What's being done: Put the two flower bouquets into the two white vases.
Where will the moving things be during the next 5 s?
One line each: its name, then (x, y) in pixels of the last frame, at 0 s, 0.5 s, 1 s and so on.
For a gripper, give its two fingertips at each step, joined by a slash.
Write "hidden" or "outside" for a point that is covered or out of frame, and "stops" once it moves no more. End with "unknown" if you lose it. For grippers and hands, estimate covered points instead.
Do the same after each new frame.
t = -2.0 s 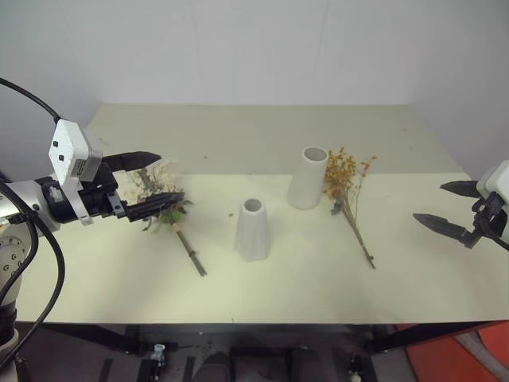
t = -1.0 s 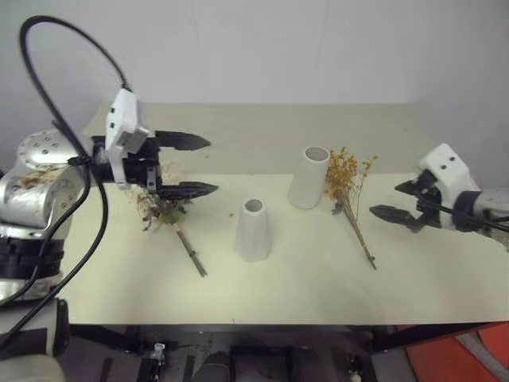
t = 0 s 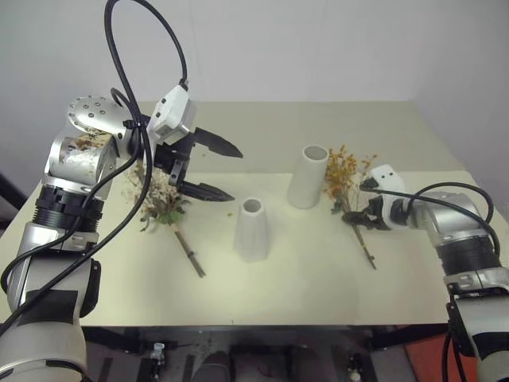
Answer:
yellow flower bouquet: (347, 193) (350, 185) (400, 88) (410, 8) (372, 13) (357, 37) (343, 62) (328, 76) (310, 91) (302, 108) (299, 115)
left gripper: (243, 157)/(235, 199) (240, 156)/(232, 200) (235, 147)/(232, 188) (220, 139)/(225, 172) (231, 152)/(236, 182) (230, 149)/(236, 179) (229, 146)/(236, 176) (228, 145)/(235, 176) (226, 145)/(233, 175) (221, 145)/(228, 176) (191, 159)/(202, 188)
right gripper: (359, 186)/(341, 218) (355, 185)/(349, 211) (393, 116)/(387, 119) (394, 30)/(389, 27) (355, 37)/(350, 35) (334, 70)/(328, 68) (316, 99)/(310, 98) (310, 111)/(301, 111) (322, 117)/(300, 121) (350, 119)/(322, 123) (360, 121)/(329, 132)

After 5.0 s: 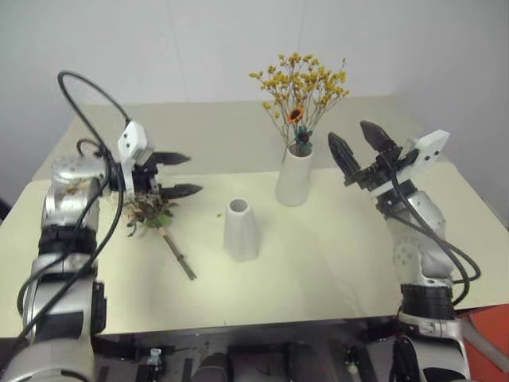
yellow flower bouquet: (299, 115) (306, 118) (308, 119) (313, 119) (316, 119) stops
pink and white flower bouquet: (156, 213) (160, 211) (161, 211) (163, 209) (165, 208) (154, 182) (143, 156) (139, 91) (172, 15) (219, 32) (246, 54)
left gripper: (191, 159)/(202, 188) (159, 169)/(190, 183) (137, 189)/(171, 196) (151, 207)/(178, 208) (168, 227)/(187, 219) (160, 206)/(175, 200) (153, 185)/(162, 181) (153, 131)/(160, 131) (188, 40)/(193, 43) (230, 75)/(234, 79) (251, 104)/(255, 109)
right gripper: (360, 121)/(329, 132) (332, 164)/(312, 194) (325, 170)/(314, 205) (315, 173)/(307, 210) (309, 174)/(304, 211) (309, 171)/(303, 210) (309, 169)/(303, 208) (312, 171)/(304, 210) (322, 180)/(312, 216) (327, 187)/(315, 222) (330, 189)/(316, 223)

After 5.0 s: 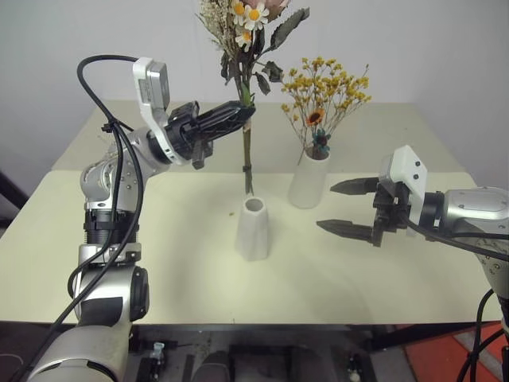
pink and white flower bouquet: (246, 54) (264, 68) (269, 73) (269, 82) (269, 92) (268, 101) (266, 108) (265, 107) (264, 107) (265, 114) (265, 121)
left gripper: (251, 104)/(255, 109) (266, 115)/(270, 120) (269, 122)/(272, 127) (266, 134)/(270, 138) (265, 146)/(268, 150) (265, 154)/(267, 159) (263, 161)/(266, 165) (263, 158)/(266, 162) (263, 159)/(266, 163) (263, 164)/(267, 172) (261, 166)/(267, 184)

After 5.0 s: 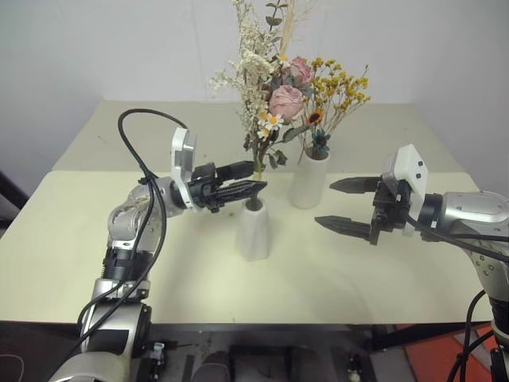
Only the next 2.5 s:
pink and white flower bouquet: (265, 121) (270, 146) (260, 140) stops
left gripper: (261, 166)/(267, 184) (244, 169)/(251, 207) (209, 175)/(216, 208) (190, 174)/(201, 209) (171, 174)/(185, 210) (164, 174)/(179, 211)
right gripper: (329, 186)/(314, 218) (329, 185)/(315, 216) (344, 182)/(328, 215) (378, 180)/(361, 215) (412, 178)/(395, 214) (427, 180)/(410, 216)

